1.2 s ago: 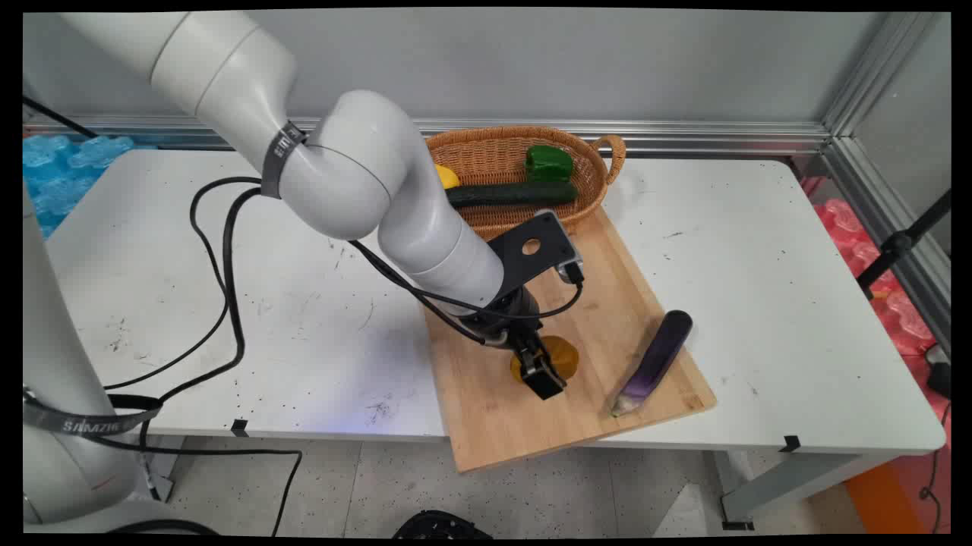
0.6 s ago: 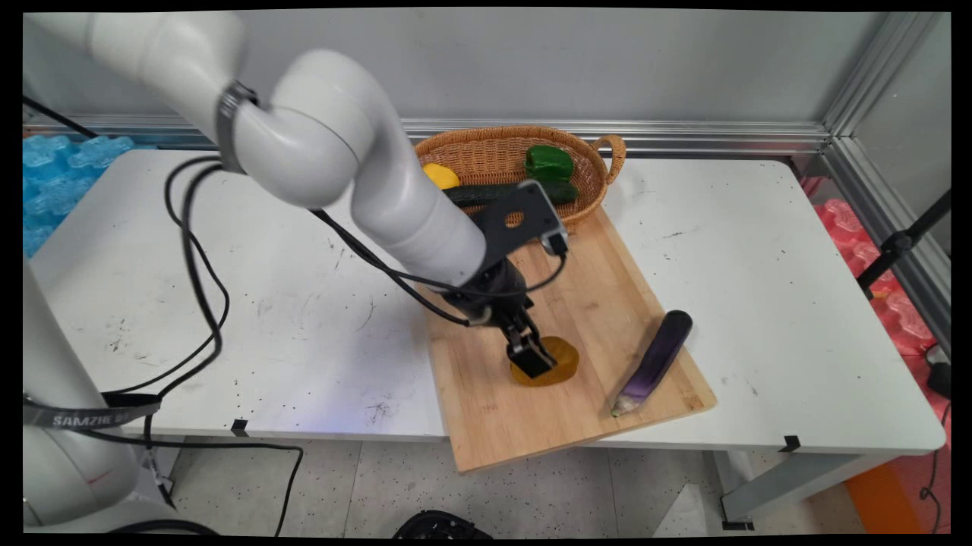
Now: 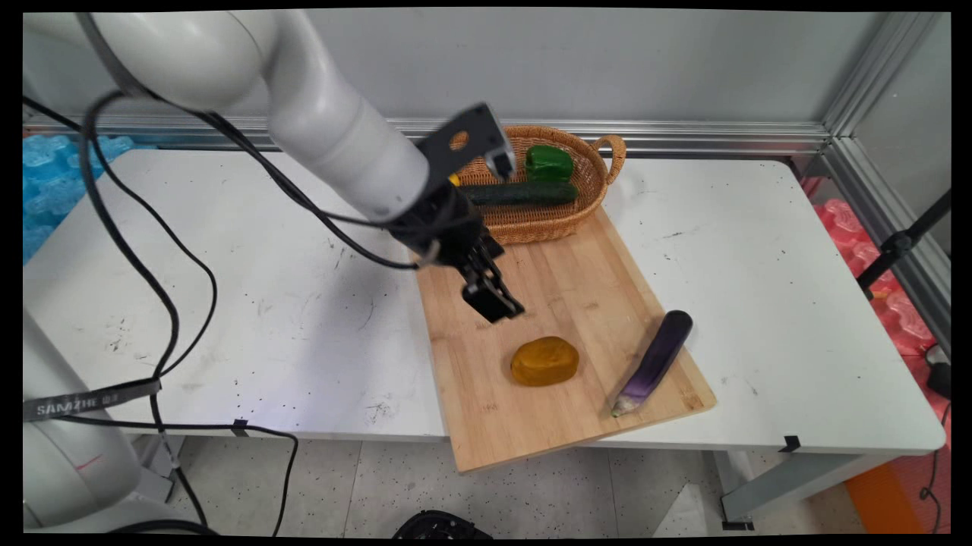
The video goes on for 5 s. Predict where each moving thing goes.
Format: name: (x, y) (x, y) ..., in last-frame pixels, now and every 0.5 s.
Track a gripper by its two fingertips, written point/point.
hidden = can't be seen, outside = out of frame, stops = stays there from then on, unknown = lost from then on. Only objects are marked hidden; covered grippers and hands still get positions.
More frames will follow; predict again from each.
dark green cucumber: (488, 194) (488, 194) (488, 194) (488, 194) (488, 194) (488, 194) (488, 194) (488, 194) (475, 184) (461, 172) (448, 161)
black robot gripper: (513, 315)/(500, 255) (471, 256)/(455, 195) (441, 203)/(433, 149) (433, 166)/(423, 119) (455, 165)/(445, 120) (490, 188)/(479, 146) (509, 207)/(499, 172) (512, 209)/(504, 180) (503, 199)/(496, 171) (494, 188)/(486, 160) (484, 177)/(477, 150)

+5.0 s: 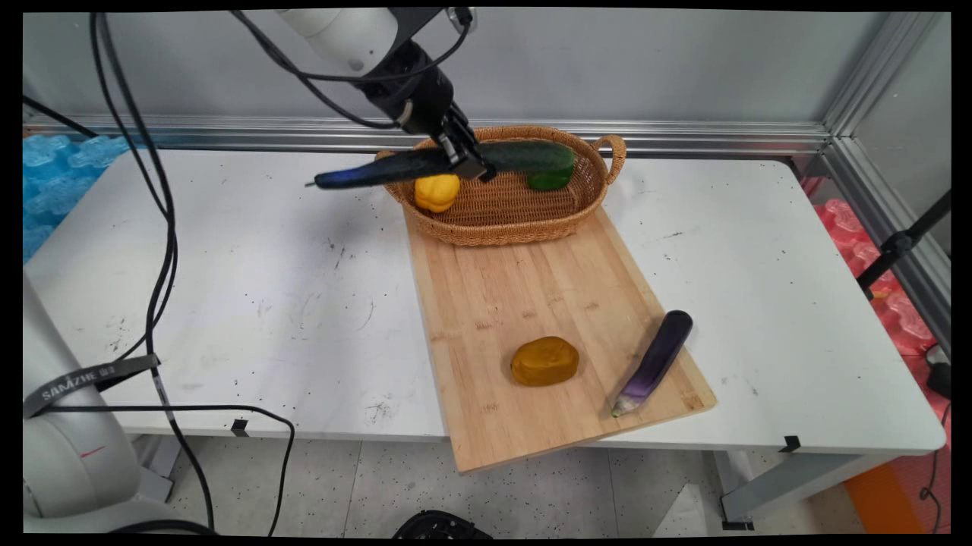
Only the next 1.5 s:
dark green cucumber: (448, 161) (461, 203) (490, 237) (504, 264)
black robot gripper: (484, 177)/(477, 150) (497, 218)/(488, 188) (523, 251)/(514, 225) (535, 278)/(527, 252)

